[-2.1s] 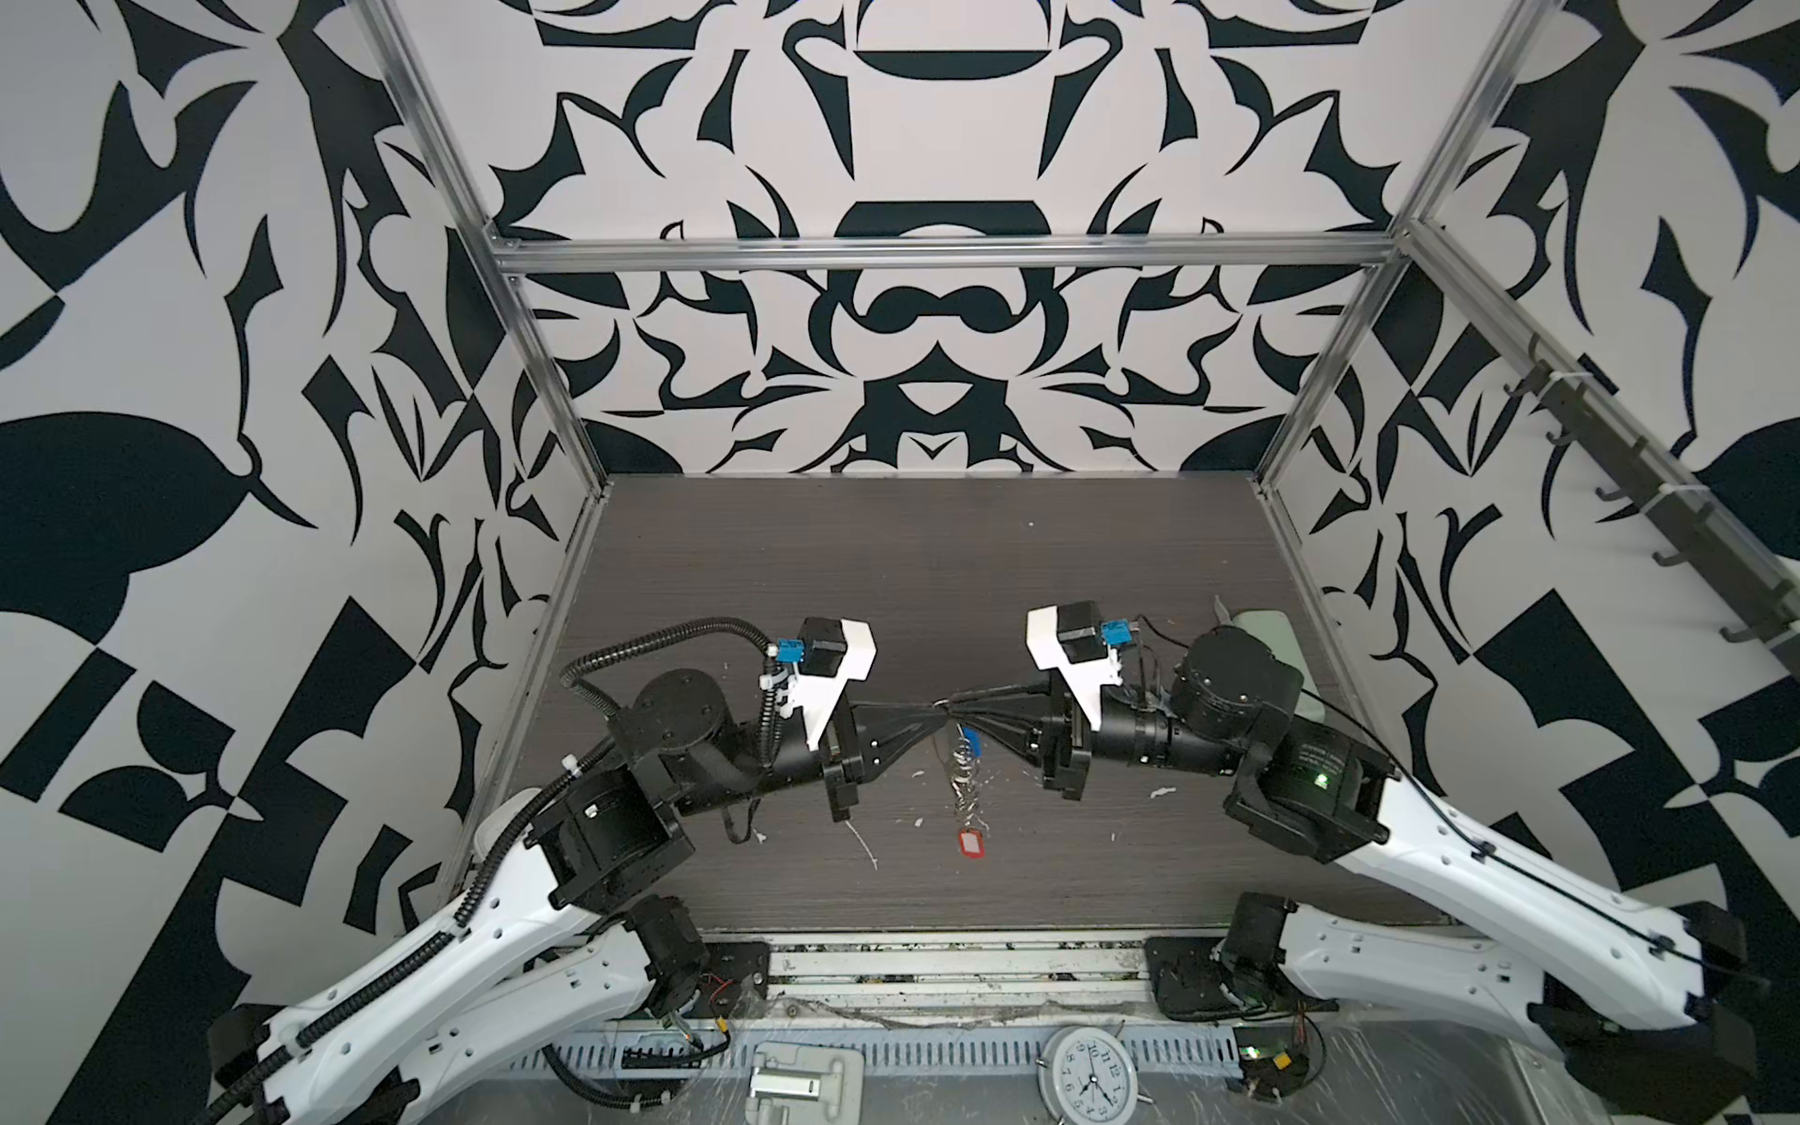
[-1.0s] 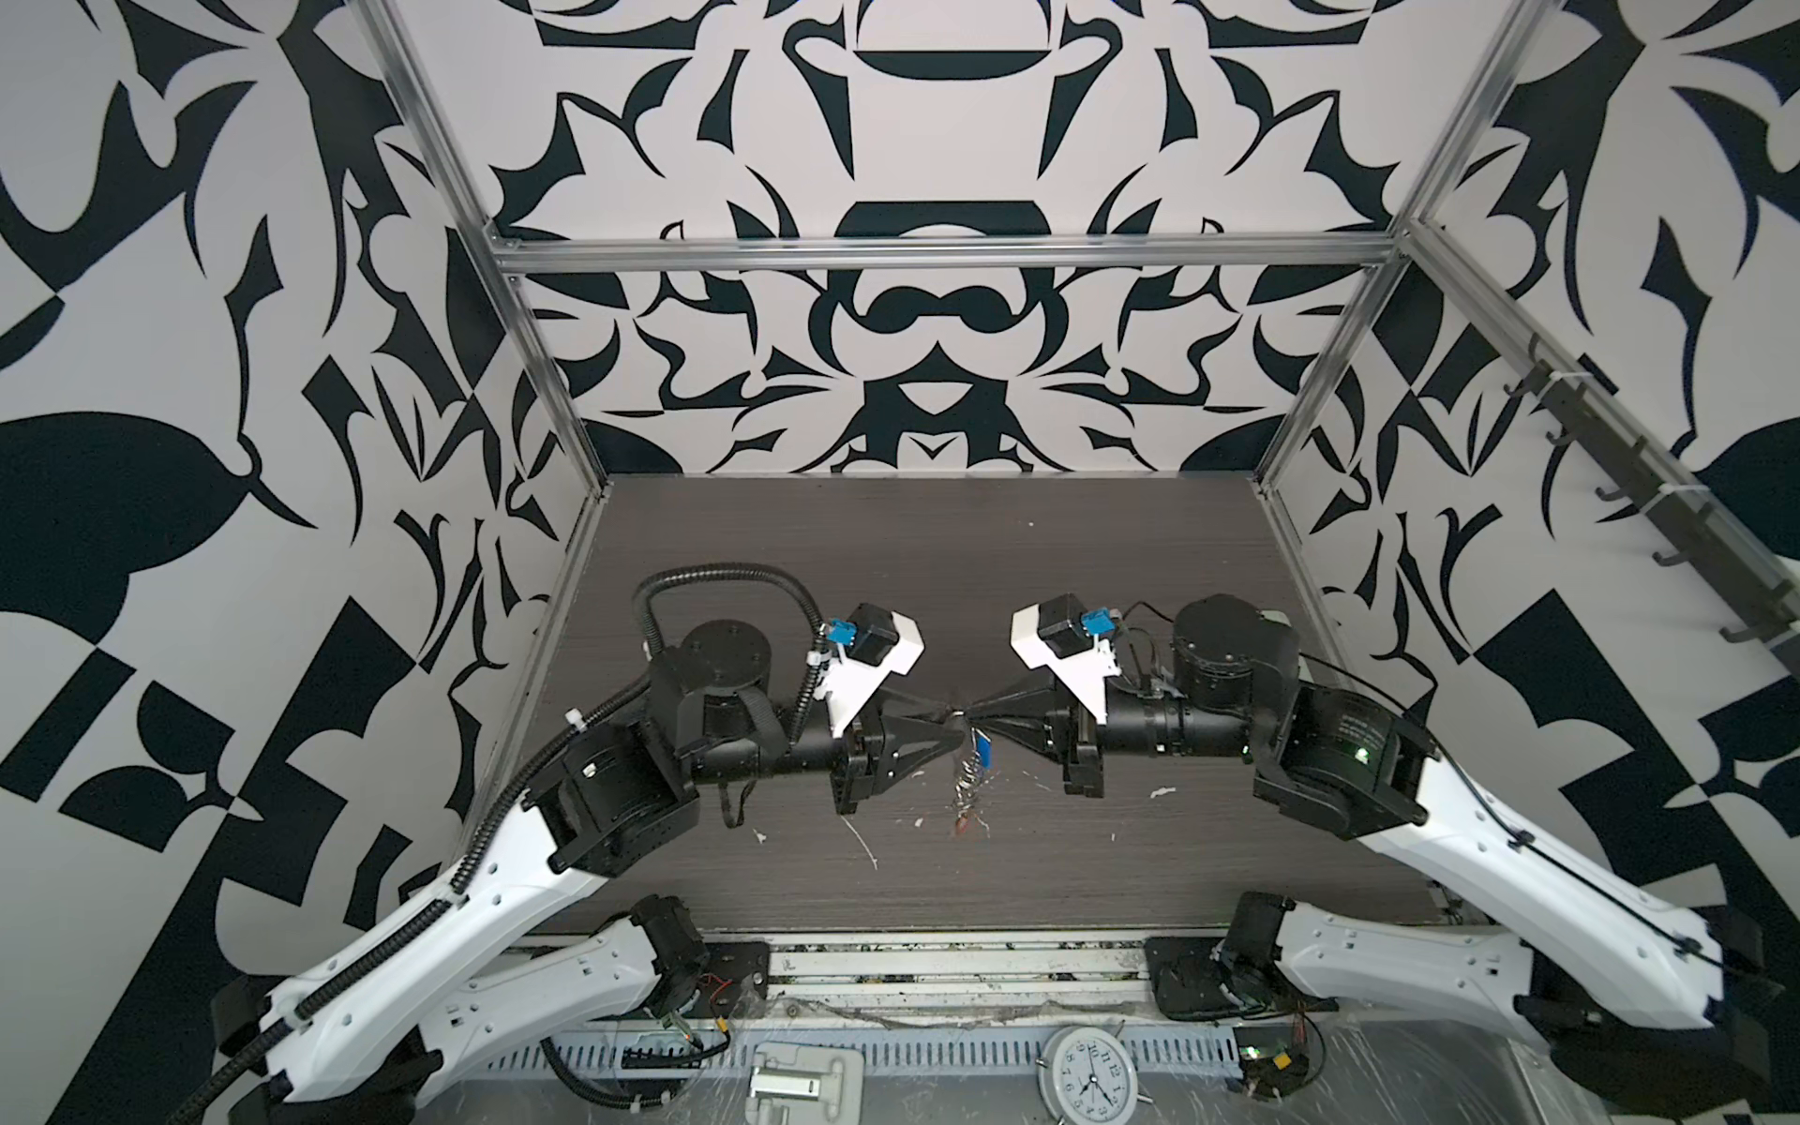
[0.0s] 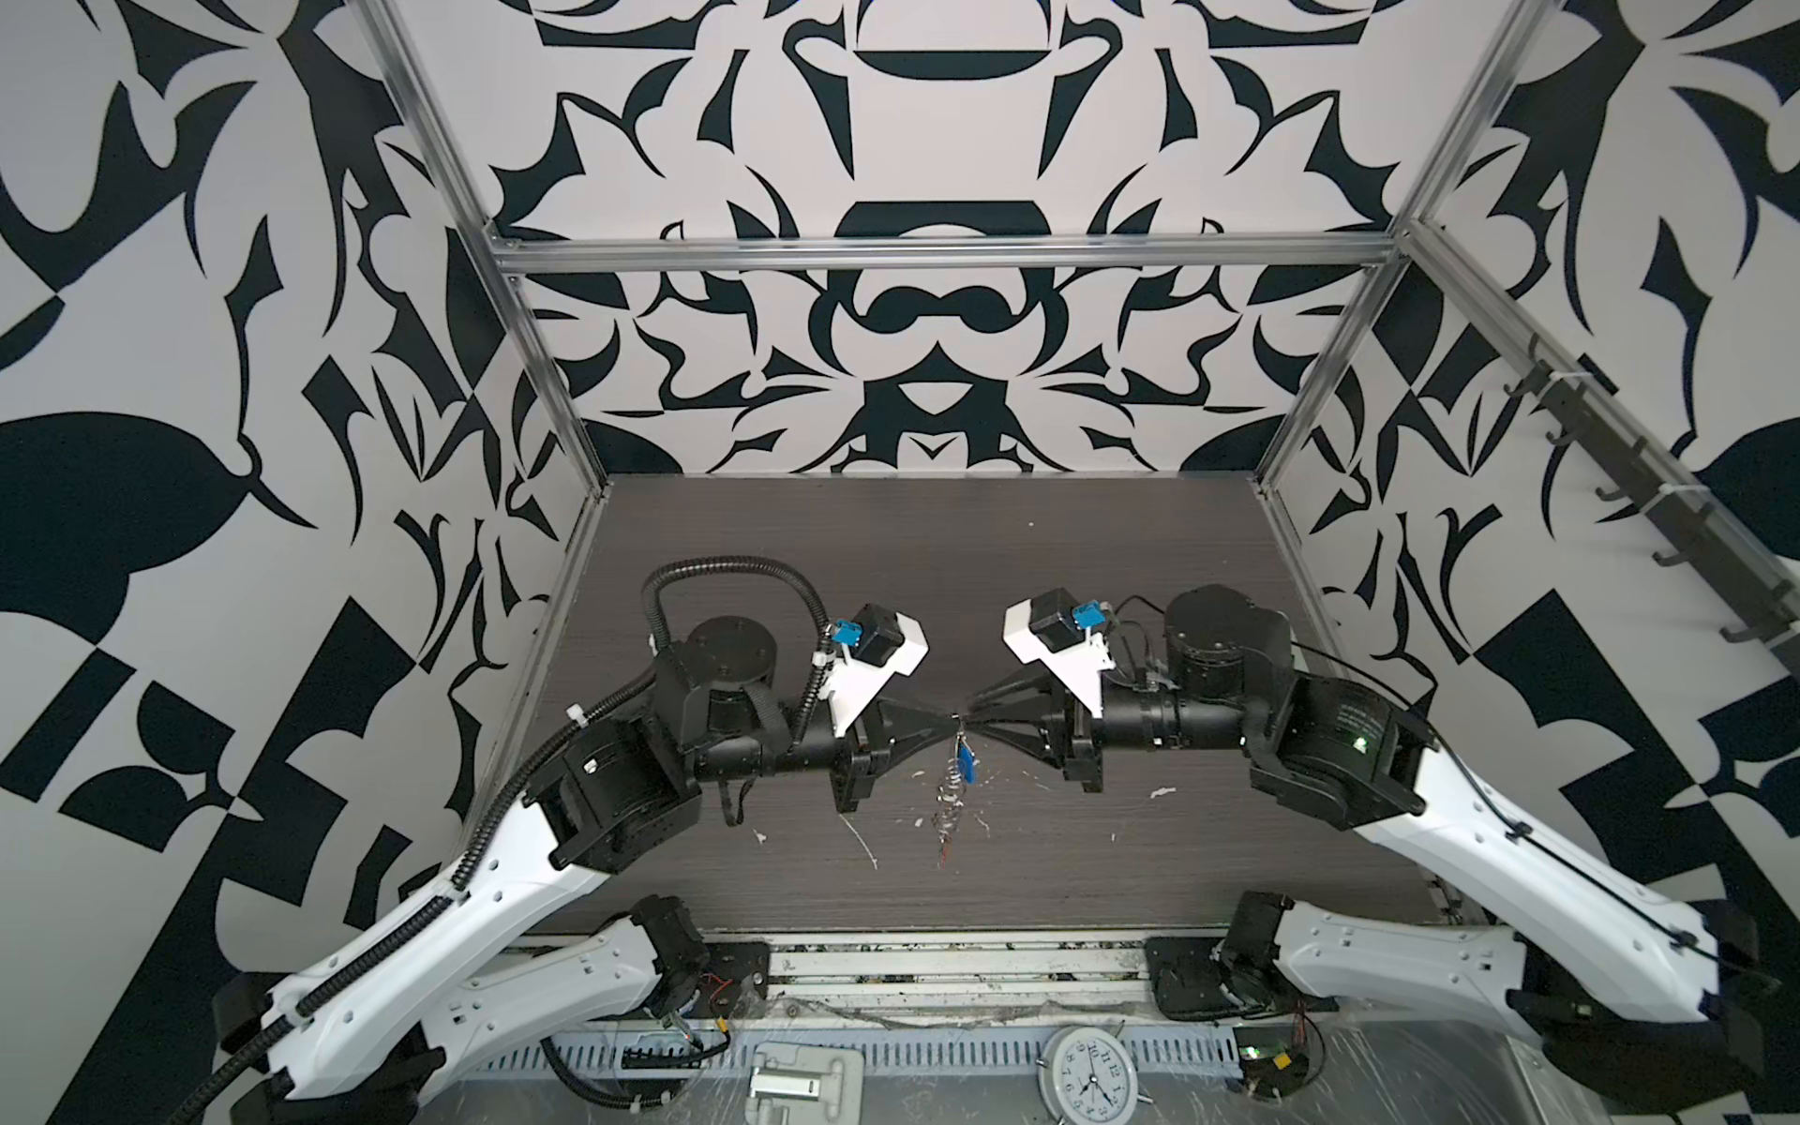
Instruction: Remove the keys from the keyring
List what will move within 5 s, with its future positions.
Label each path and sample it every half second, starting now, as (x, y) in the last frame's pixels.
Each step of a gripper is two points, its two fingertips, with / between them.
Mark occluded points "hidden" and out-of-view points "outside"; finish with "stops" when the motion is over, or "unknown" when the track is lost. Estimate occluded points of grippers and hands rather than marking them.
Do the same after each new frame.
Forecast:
metal keyring with blue and red tags: (956, 773) (935, 752) (945, 737) (948, 718) (952, 722) (951, 727) (951, 735) (956, 747) (956, 759) stops
robot's left gripper: (956, 725)/(956, 725) (937, 699)/(937, 699) (929, 670)/(929, 670) (948, 669)/(948, 669) (947, 669)/(947, 669) (949, 676)/(949, 676) (951, 690)/(951, 690) (954, 699)/(954, 699) (951, 693)/(961, 710) (938, 701)/(949, 721) (932, 709)/(942, 730)
robot's right gripper: (966, 720)/(968, 705) (982, 713)/(992, 682) (978, 699)/(990, 667) (979, 690)/(993, 661) (984, 682)/(1003, 653) (967, 699)/(985, 669) (966, 698)/(978, 664) (959, 697)/(962, 688) (964, 700)/(964, 699) stops

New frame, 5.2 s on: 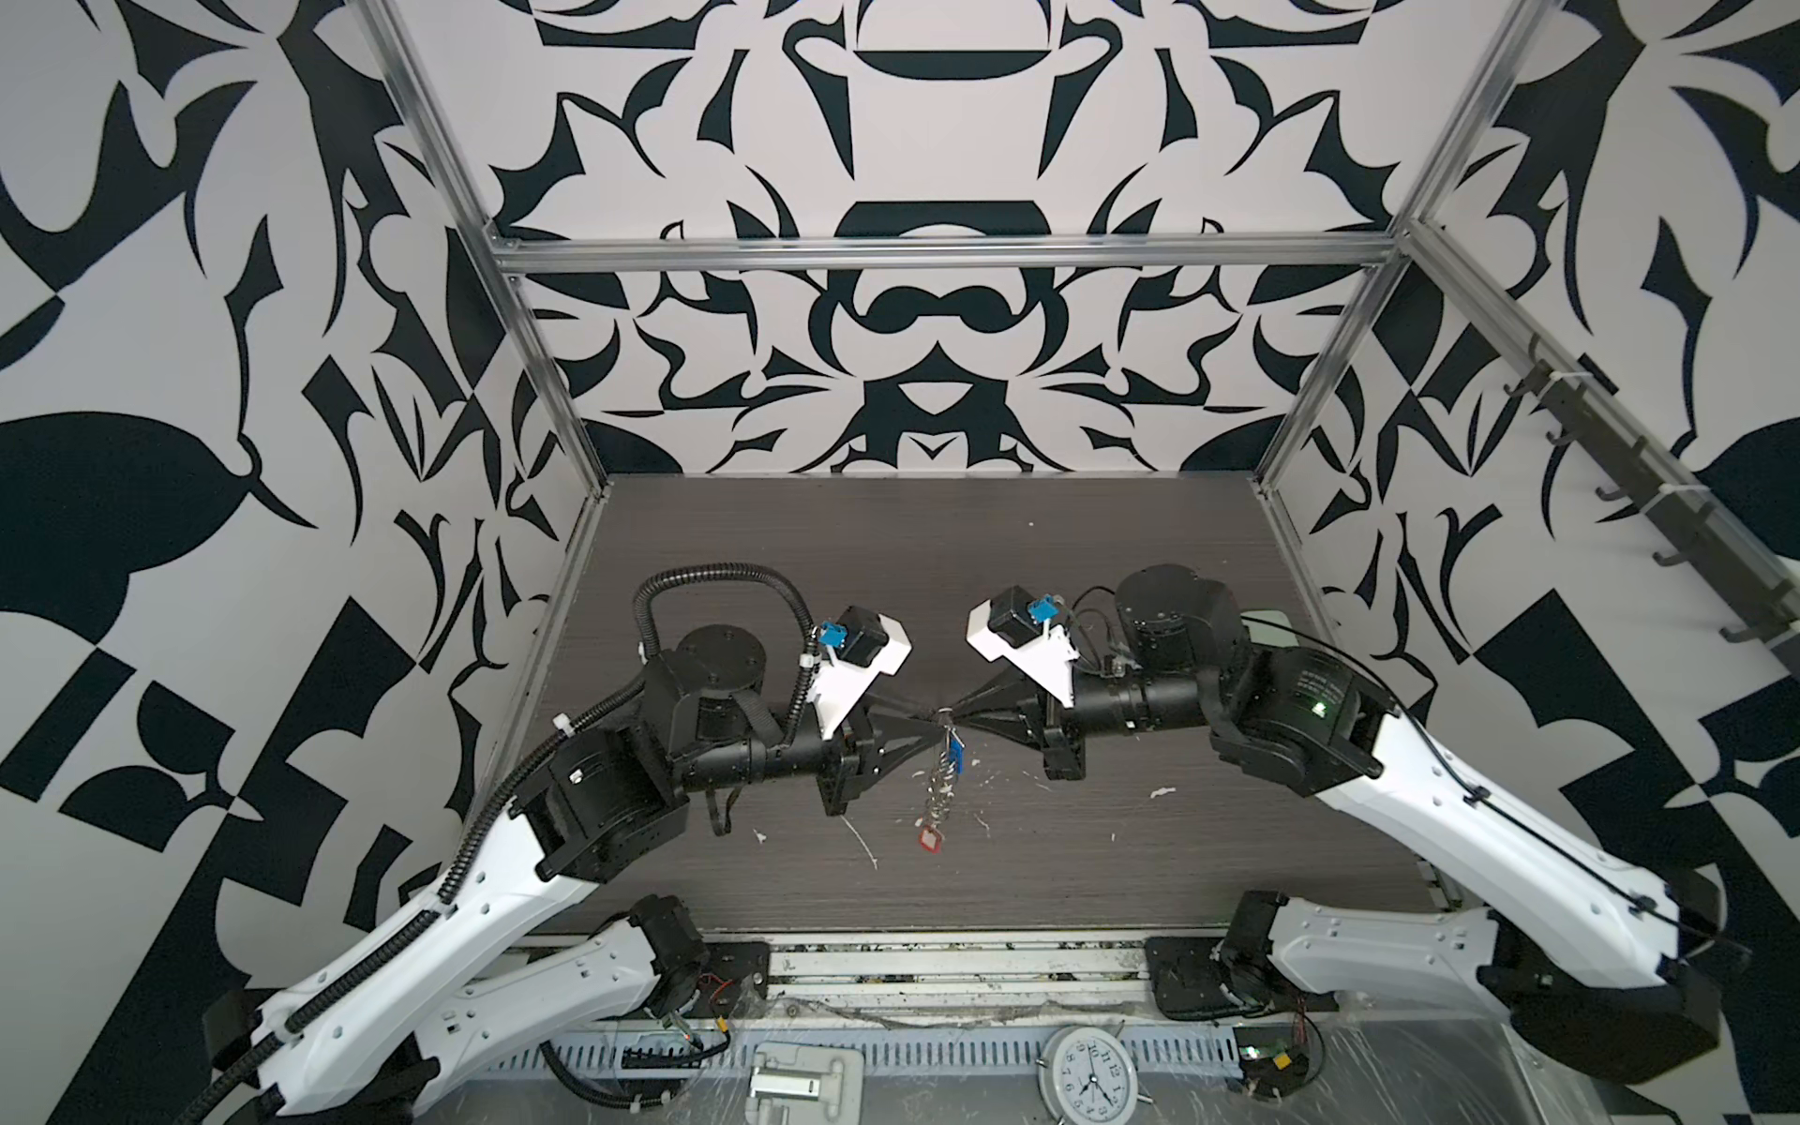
metal keyring with blue and red tags: (945, 768) (947, 772) (948, 766) (948, 744) (943, 722) (941, 721) (937, 709) (948, 720) (966, 731) (956, 722) (951, 707)
robot's left gripper: (936, 719)/(944, 735) (941, 727)/(946, 738) (942, 728)/(942, 728) (924, 691)/(924, 691) (928, 669)/(928, 669) (932, 668)/(932, 668) (938, 671)/(938, 671) (940, 676)/(940, 676) (944, 679)/(944, 679) (941, 667)/(941, 667) (937, 663)/(937, 663)
robot's right gripper: (953, 717)/(953, 716) (953, 723)/(953, 723) (953, 725)/(953, 724) (962, 719)/(972, 684) (957, 700)/(971, 667) (954, 700)/(966, 666) (943, 702)/(951, 680) (954, 696)/(955, 694) (966, 682)/(967, 680) (965, 667)/(966, 665) (967, 657)/(969, 655)

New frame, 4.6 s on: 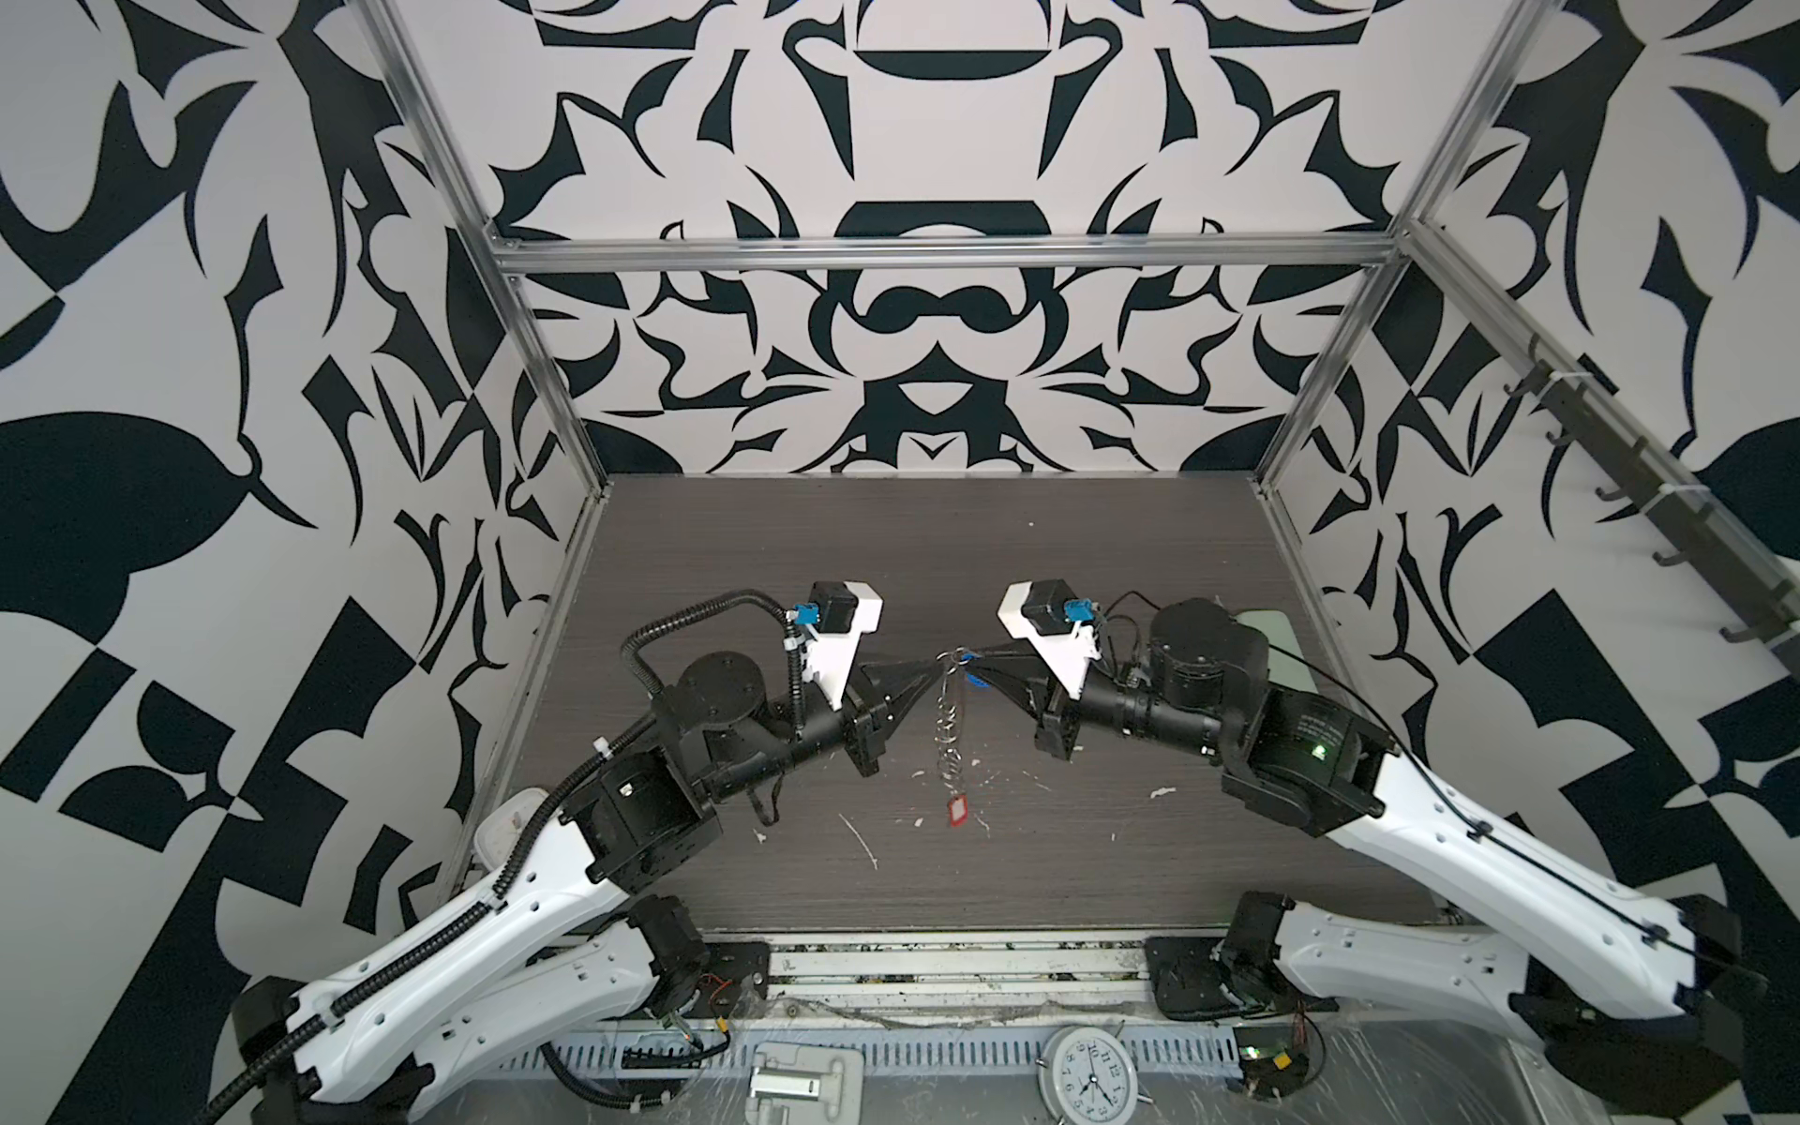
metal keyring with blue and red tags: (953, 723) (951, 703) (939, 707) (931, 716) (937, 725) (936, 721) (926, 706) (925, 719) (928, 751) (942, 733) (961, 725)
robot's left gripper: (942, 667)/(942, 667) (933, 658)/(933, 658) (921, 657)/(921, 657) (916, 665)/(916, 665) (916, 664)/(916, 664) (916, 662)/(916, 662) (912, 642)/(912, 642) (890, 622)/(890, 622) (884, 611)/(884, 611) (888, 645)/(918, 667) (922, 677)/(947, 696)
robot's right gripper: (966, 663)/(967, 661) (967, 658)/(968, 656) (957, 668)/(959, 666) (946, 691)/(947, 689) (946, 697)/(947, 694) (943, 698)/(944, 696) (944, 683)/(945, 681) (936, 699)/(937, 697) (942, 721)/(943, 719) (964, 691)/(965, 689) (953, 672)/(953, 670)

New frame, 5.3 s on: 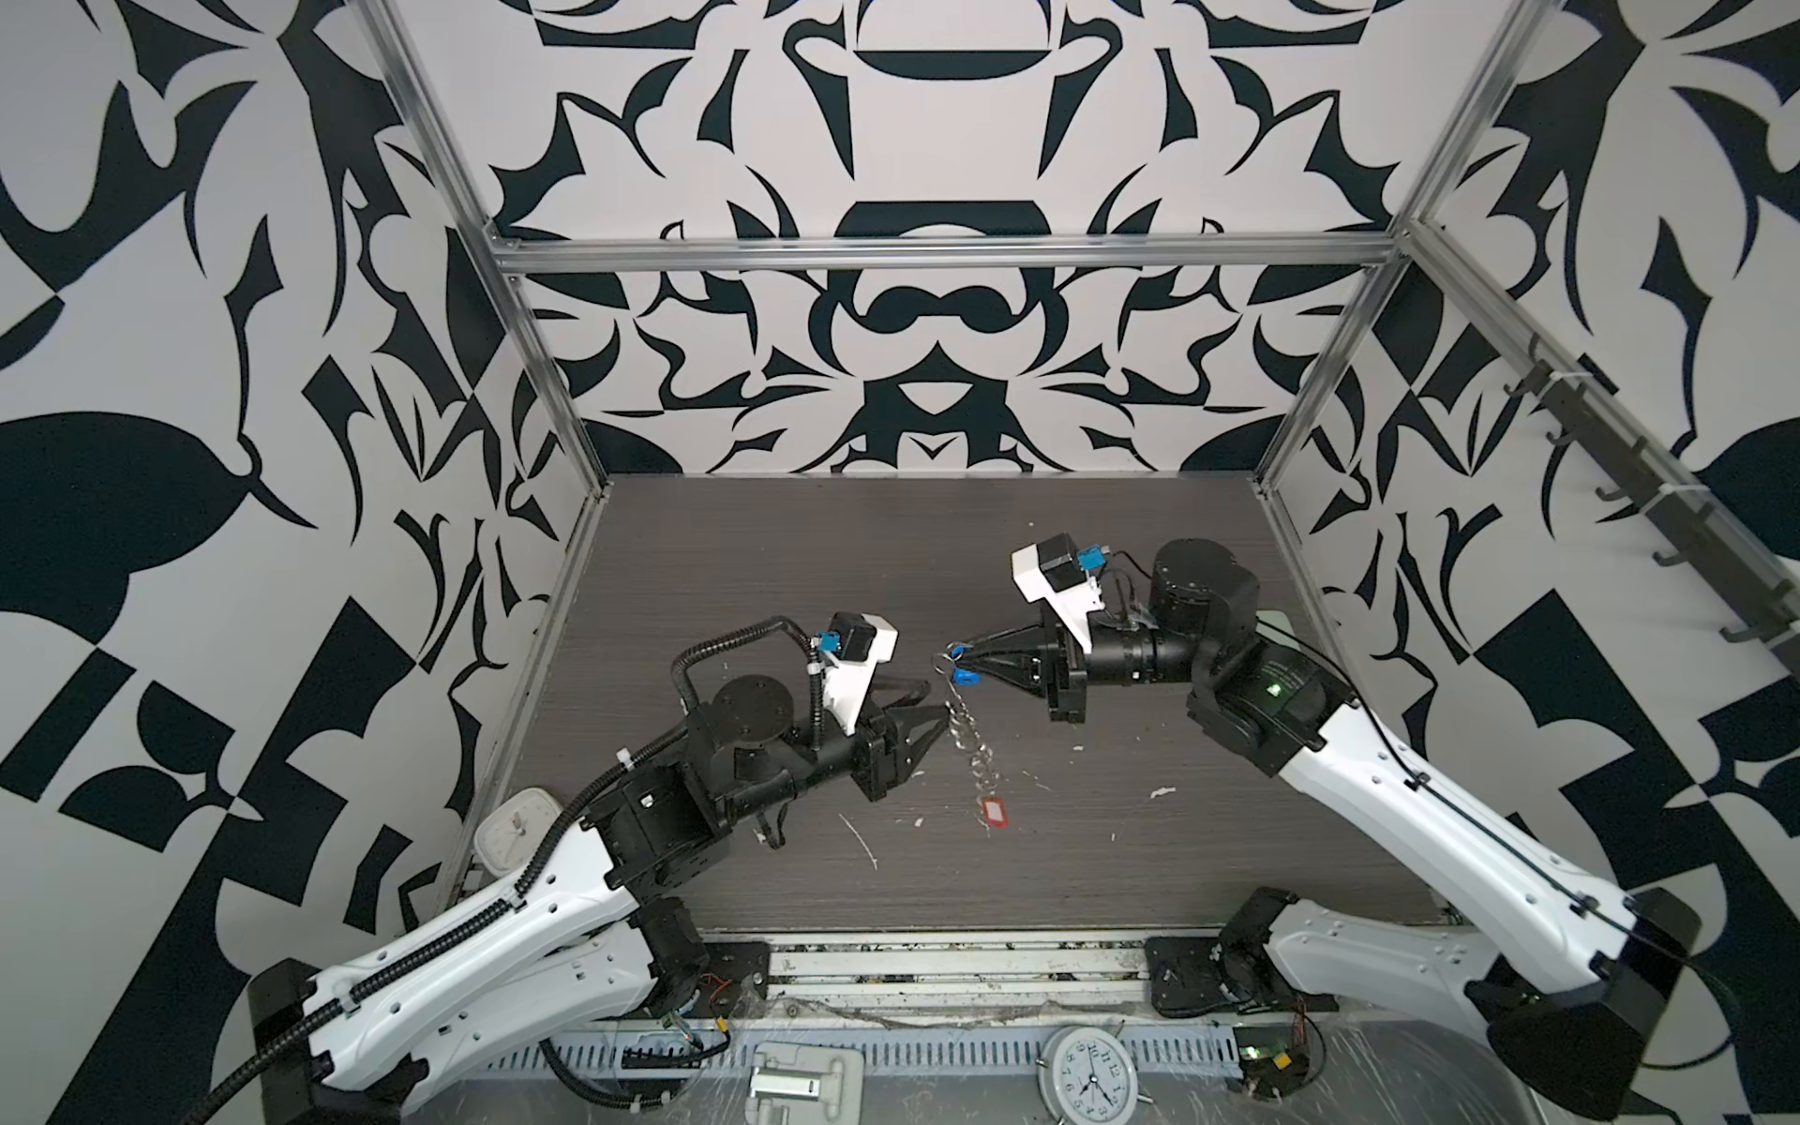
metal keyring with blue and red tags: (973, 720) (949, 704) (937, 702) (937, 717) (939, 722) (939, 713) (942, 705) (943, 691) (946, 690) (948, 701) (941, 716)
robot's left gripper: (930, 688)/(955, 712) (930, 704)/(954, 732) (880, 691)/(909, 728) (910, 667)/(938, 707) (934, 668)/(955, 704) (940, 676)/(948, 690) (936, 660)/(943, 669) (943, 651)/(950, 660) (930, 657)/(931, 658) (934, 672)/(935, 674) (933, 672)/(934, 673)
robot's right gripper: (957, 656)/(958, 654) (953, 658)/(953, 656) (953, 669)/(953, 667) (955, 678)/(954, 676) (957, 676)/(956, 674) (956, 669)/(955, 667) (957, 674)/(957, 672) (958, 680)/(957, 678) (955, 690)/(954, 688) (964, 689)/(964, 687) (949, 708)/(949, 706)

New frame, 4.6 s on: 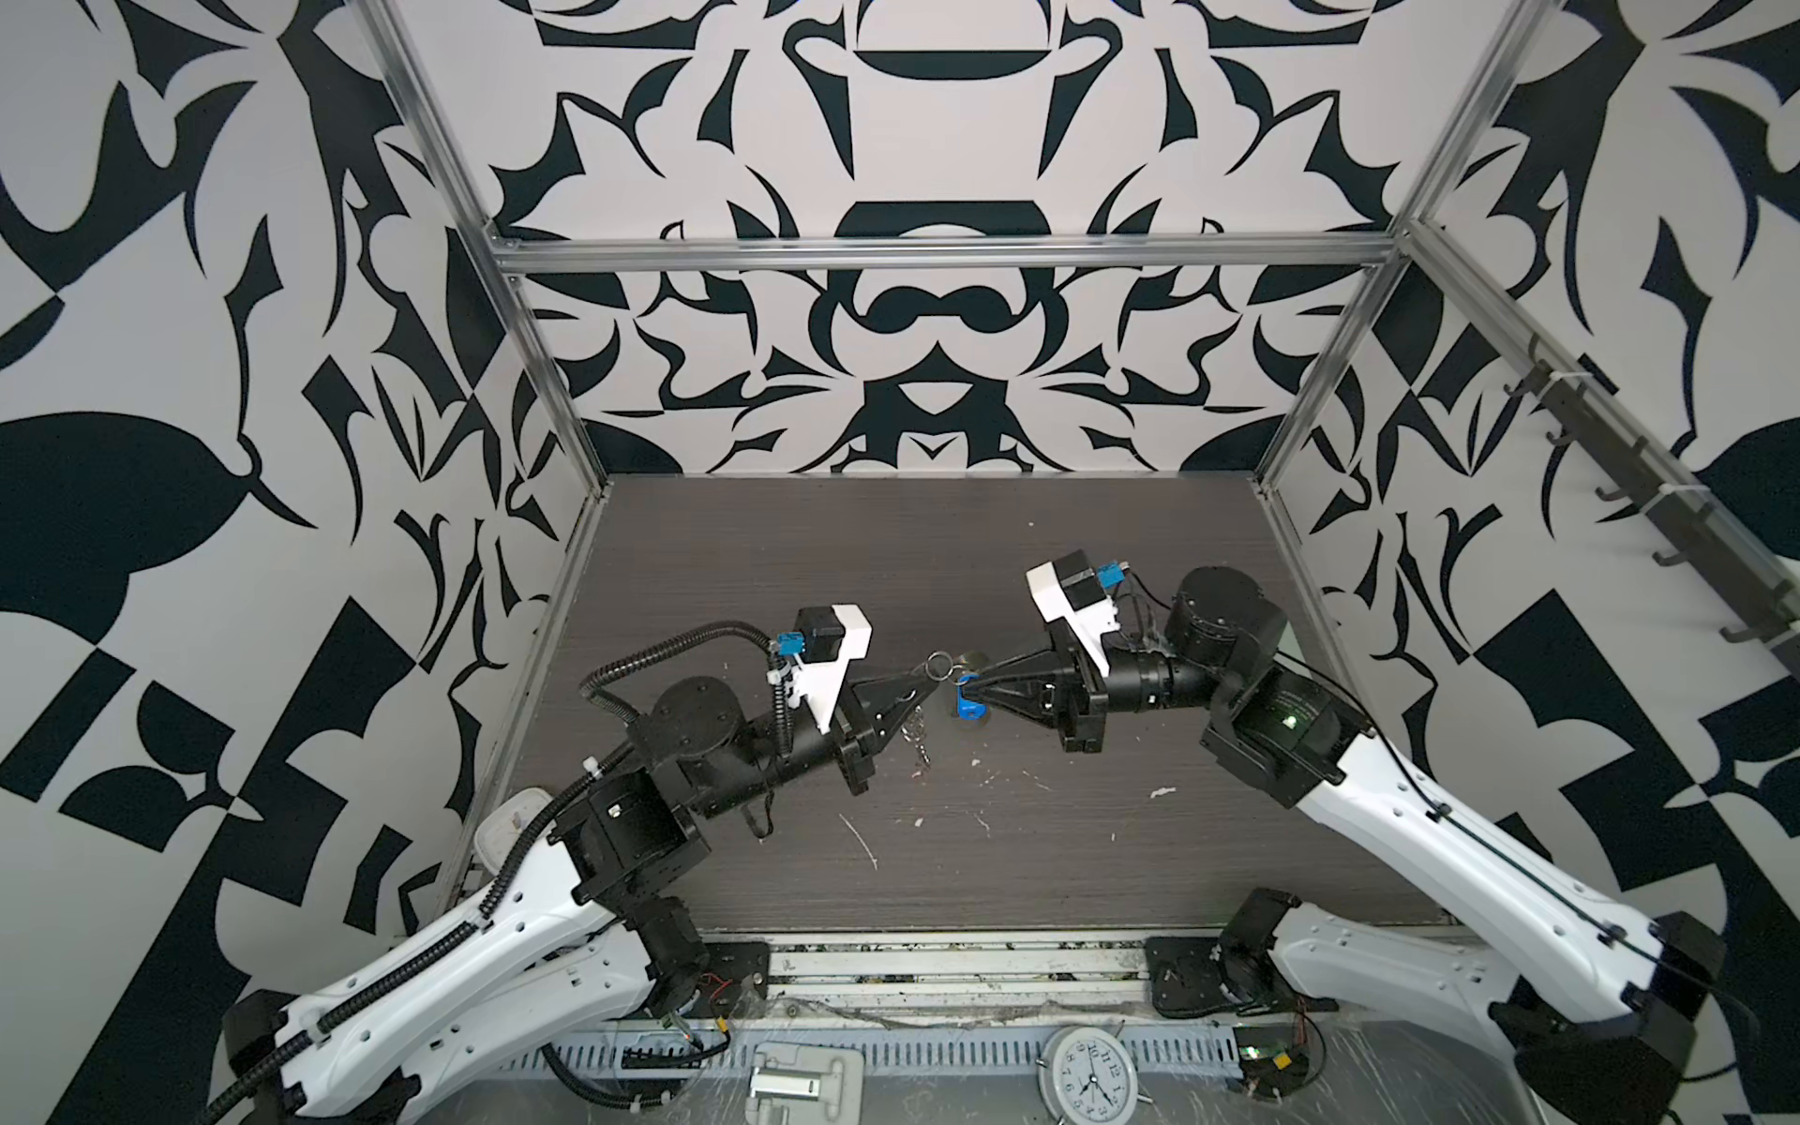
metal keyring with blue and red tags: (948, 703) (939, 719) (935, 731) (938, 742) (947, 754) (955, 763) (958, 759) (952, 745) (960, 730) (974, 716) (977, 712)
robot's left gripper: (934, 673)/(935, 674) (934, 675)/(935, 676) (935, 688)/(935, 689) (931, 697)/(931, 698) (937, 720)/(937, 722) (945, 736)/(946, 737) (940, 707)/(952, 725) (903, 673)/(925, 698) (934, 693)/(961, 726) (937, 673)/(962, 700) (945, 674)/(963, 696)
robot's right gripper: (962, 689)/(962, 687) (940, 720)/(940, 718) (929, 735)/(929, 732) (942, 741)/(943, 738) (972, 724)/(973, 722) (982, 724)/(983, 722) (974, 724)/(975, 722) (970, 710)/(971, 708) (973, 677)/(974, 676) stops

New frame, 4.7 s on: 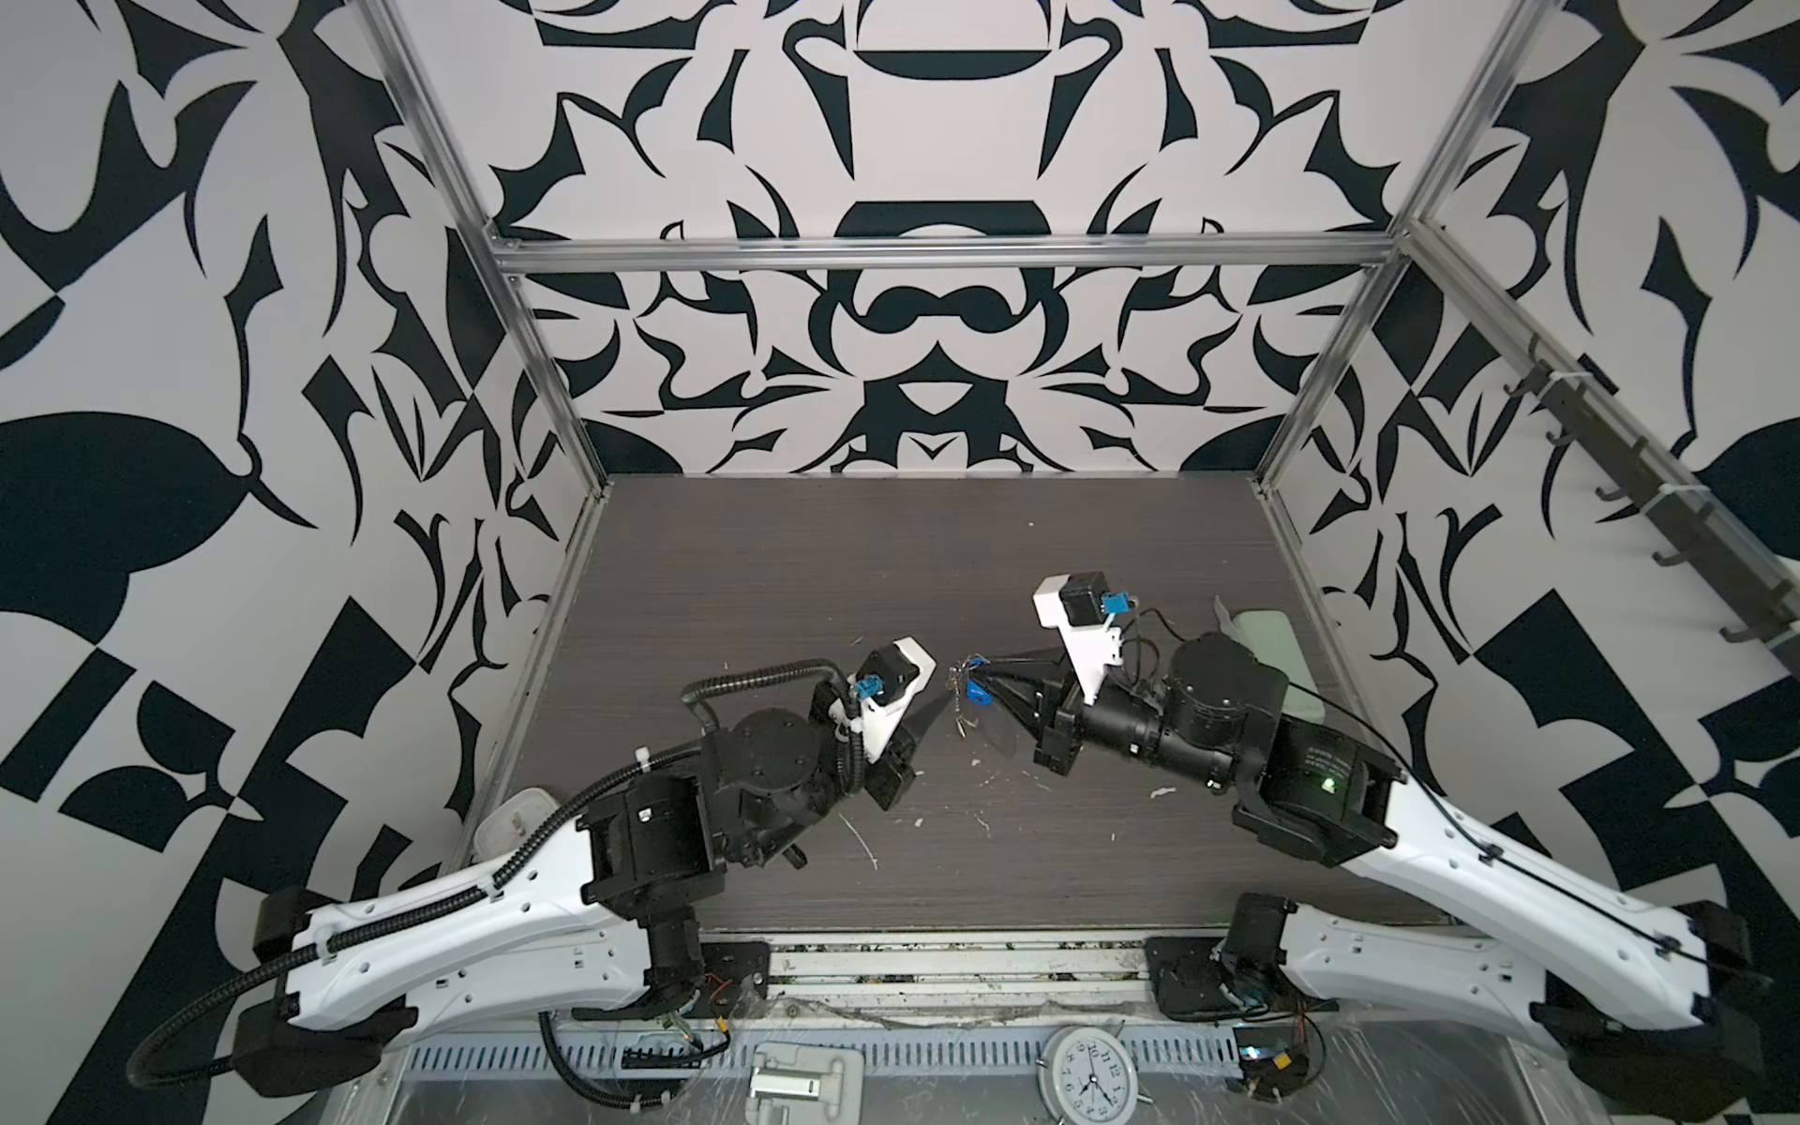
metal keyring with blue and red tags: (979, 712) (975, 712) (972, 712) (972, 713) (977, 716) (979, 731) (973, 759) stops
robot's left gripper: (929, 671)/(950, 693) (951, 671)/(968, 692) (952, 659)/(969, 679) (942, 651)/(962, 671) (946, 654)/(969, 678) (938, 673)/(971, 715) (973, 718)/(986, 741) (978, 755)/(979, 757) (968, 763)/(968, 765) (967, 756)/(968, 758) (964, 738)/(965, 740)
robot's right gripper: (972, 670)/(973, 669) (971, 672)/(972, 670) (974, 673)/(975, 672) (973, 676)/(974, 675) (979, 678)/(980, 676) (980, 688)/(981, 687) (977, 717)/(977, 715) (984, 729)/(985, 727) (987, 719)/(1007, 670) (995, 706)/(1019, 664) (1000, 730)/(1018, 686)

